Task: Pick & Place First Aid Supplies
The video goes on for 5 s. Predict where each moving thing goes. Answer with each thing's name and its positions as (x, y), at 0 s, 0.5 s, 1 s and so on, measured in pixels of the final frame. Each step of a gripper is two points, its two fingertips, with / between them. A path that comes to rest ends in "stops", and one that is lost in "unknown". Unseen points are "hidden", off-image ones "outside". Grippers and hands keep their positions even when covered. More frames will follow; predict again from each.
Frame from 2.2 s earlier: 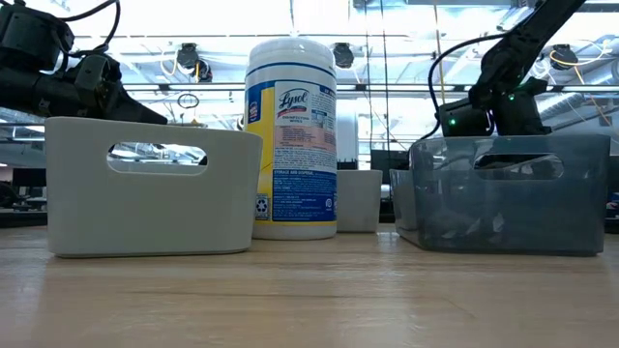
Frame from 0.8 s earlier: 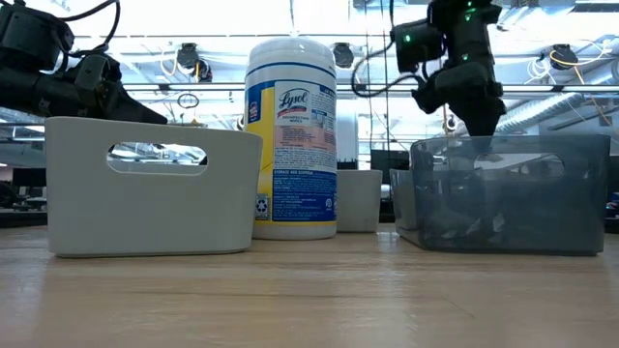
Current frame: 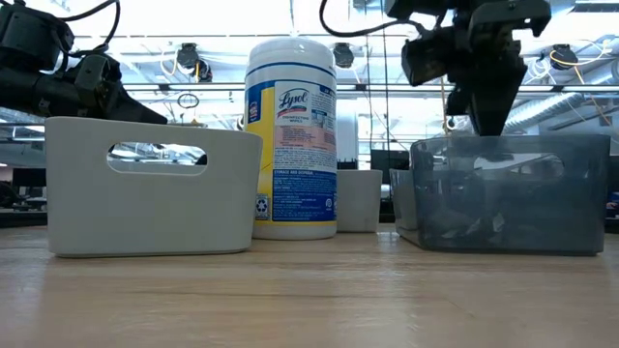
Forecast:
small first aid packet: (491, 151) (477, 194) (478, 208) (477, 215) stops
small first aid packet: hidden hidden hidden hidden hidden hidden hidden hidden (527, 162) (500, 146) (485, 139)
robot's right gripper: (488, 145)/(488, 145) (480, 183)/(479, 184) (468, 153)/(463, 163) (476, 138)/(476, 147) (516, 159)/(516, 165) (523, 208)/(522, 210) (528, 227)/(528, 228) (546, 208)/(546, 208) (533, 150)/(533, 150) (495, 137)/(495, 138) (483, 125)/(483, 125)

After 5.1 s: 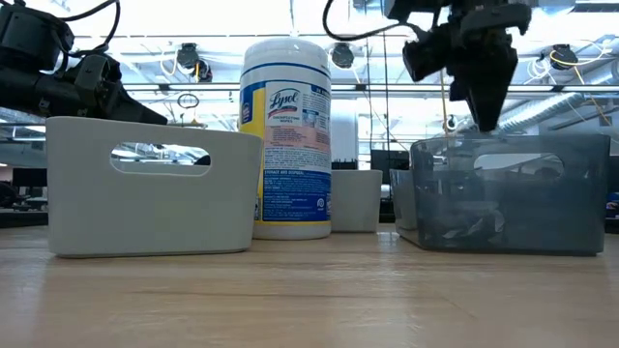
small first aid packet: (482, 138) (480, 174) (479, 211) stops
robot's right gripper: (489, 132)/(489, 132) (494, 174)/(493, 174) (490, 164)/(479, 168) (471, 158)/(474, 161) (474, 167)/(487, 165) (487, 170)/(507, 166) (498, 202)/(522, 198) (511, 228)/(528, 226) (511, 215)/(511, 215) (491, 161)/(492, 161) (473, 153)/(473, 153)

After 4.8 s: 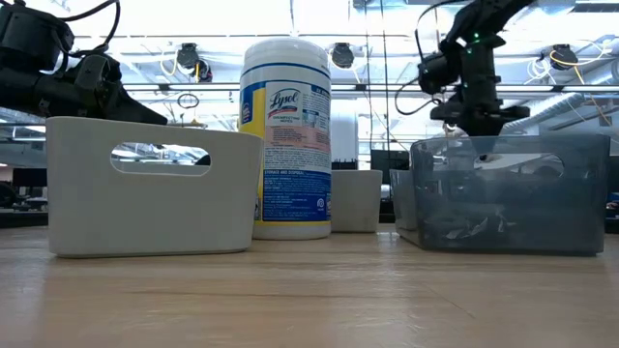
small first aid packet: (479, 213) (479, 213) (479, 213) (479, 213) (474, 219) (467, 221) stops
small first aid packet: (484, 161) (464, 146) (475, 127) (481, 165) (482, 205) (486, 212) stops
robot's right gripper: (484, 156)/(484, 156) (467, 146)/(467, 146) (480, 127)/(480, 127) (477, 160)/(477, 160) (479, 183)/(474, 185) (456, 148)/(454, 156) (435, 155)/(441, 158) (440, 165)/(450, 165) (444, 181)/(455, 180) (453, 223)/(465, 221) (460, 229)/(461, 228)

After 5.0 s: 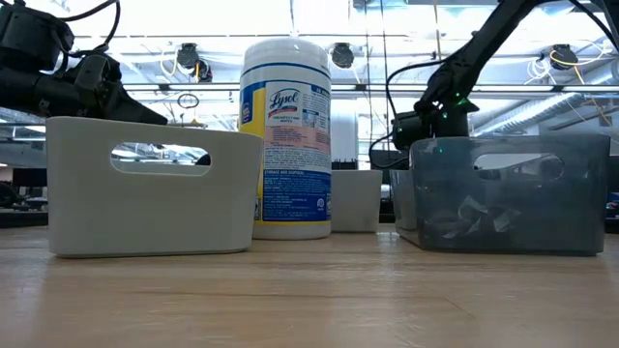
small first aid packet: hidden hidden (463, 143) (471, 124) (485, 142) (500, 191) (510, 212) stops
robot's right gripper: (460, 229)/(461, 228) (455, 172)/(455, 172) (457, 146)/(457, 146) (459, 127)/(459, 127) (480, 121)/(480, 121) (496, 190)/(495, 190) (489, 158)/(479, 165) (449, 153)/(453, 158) (440, 163)/(450, 165) (436, 199)/(449, 199) (455, 228)/(467, 226)

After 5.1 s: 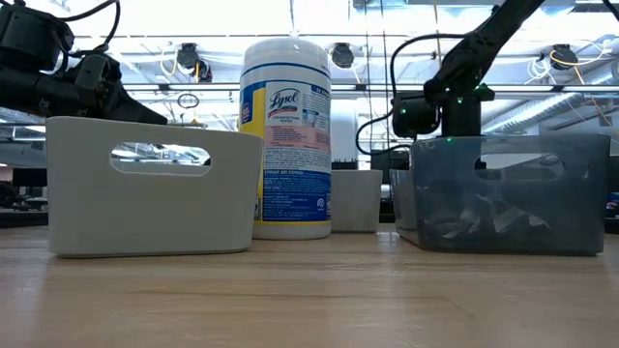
small first aid packet: hidden (448, 180) (458, 177) (474, 173) (490, 168) (500, 182) (509, 201) (513, 209) stops
robot's right gripper: (456, 228)/(466, 227) (444, 201)/(445, 201) (447, 150)/(448, 150) (454, 134)/(454, 135) (483, 146)/(482, 146) (506, 188)/(504, 188) (468, 145)/(469, 151) (453, 137)/(473, 138) (460, 157)/(484, 156) (465, 207)/(491, 206) (467, 232)/(486, 230)

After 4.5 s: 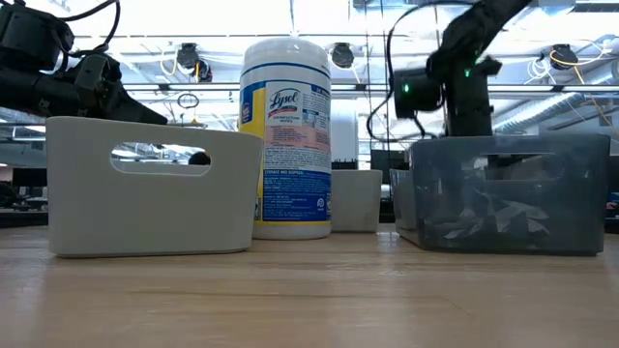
small first aid packet: hidden hidden hidden hidden (459, 148) (474, 132) (487, 165) (493, 194) (495, 201) stops
robot's right gripper: (465, 207)/(491, 206) (467, 232)/(486, 230) (467, 216)/(469, 216) (464, 169)/(465, 169) (452, 145)/(453, 145) (485, 125)/(485, 126) (479, 152)/(479, 153) (493, 185)/(491, 185) (438, 140)/(427, 145) (399, 97)/(406, 98) (443, 108)/(453, 110)

